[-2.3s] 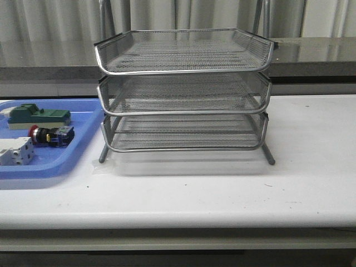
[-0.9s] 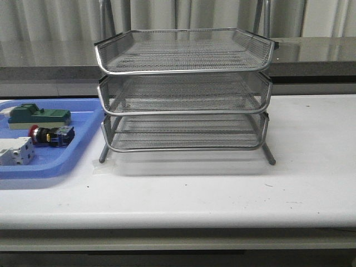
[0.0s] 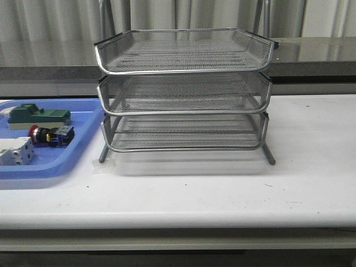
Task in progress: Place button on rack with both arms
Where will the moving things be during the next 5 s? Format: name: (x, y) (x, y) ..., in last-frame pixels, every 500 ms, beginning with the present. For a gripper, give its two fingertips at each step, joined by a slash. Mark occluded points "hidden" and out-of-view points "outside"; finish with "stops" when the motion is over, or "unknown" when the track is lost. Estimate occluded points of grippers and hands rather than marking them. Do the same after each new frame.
silver wire mesh tray: (185, 93) (185, 93) (185, 93) (185, 93) (185, 93) (184, 93) (185, 105) (186, 118) (184, 124) stops
robot's right gripper: outside (352, 70)/outside (305, 82)/(332, 110) (259, 99)/(279, 125) (240, 95)/(257, 118) (239, 109)/(245, 118) (246, 129)/(252, 139) (276, 151)/(283, 163) (268, 145)/(294, 178) (286, 173)/(319, 199) outside

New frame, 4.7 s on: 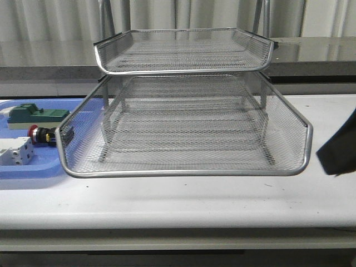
robot's left gripper: outside outside outside outside outside outside outside outside outside outside/(10, 87) outside/(19, 80)
robot's right gripper: (326, 175)/outside outside outside stops

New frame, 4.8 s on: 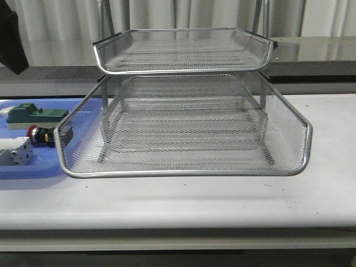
red-capped push button switch: (51, 136) (51, 136) (51, 136) (51, 136) (51, 136) (49, 134) (43, 104) (31, 37) (54, 6) (119, 35) (157, 86)
robot's left gripper: outside/(14, 84) (13, 80)/(34, 87) (45, 105)/(55, 115) (50, 122)/(57, 134) (62, 142)/(67, 155) (59, 148)/(61, 155) (59, 116)/(62, 123) (35, 37)/(40, 43) (59, 12)/(64, 20) (134, 35)/(139, 45) (184, 122)/(189, 136)

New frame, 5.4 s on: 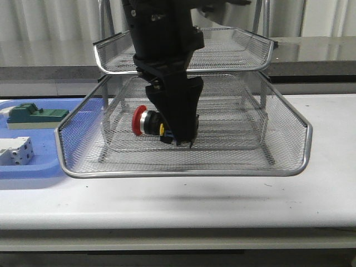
robot's left gripper: (182, 123)/(192, 148) (183, 74)/(199, 92) outside outside outside outside stops
robot's right gripper: outside outside outside outside outside outside outside outside outside outside (302, 207)/(302, 207)

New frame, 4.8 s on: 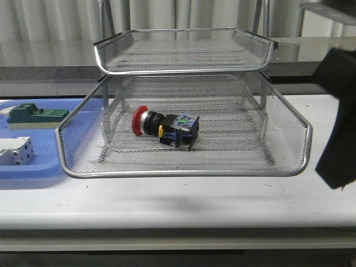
red-capped push button switch: (166, 127) (166, 127) (166, 126) (167, 120) (169, 108) (171, 96) (171, 91) stops
silver wire mesh tray: (184, 124) (184, 124) (184, 123) (184, 117) (184, 108) (184, 98) (184, 95) stops
robot's right gripper: (330, 181)/(330, 181) (245, 215)/(245, 215) (189, 219)/(189, 219) (204, 190)/(204, 190) (204, 146)/(204, 146) (201, 129)/(201, 129) (228, 92)/(228, 92) (345, 53)/(345, 53) outside outside outside

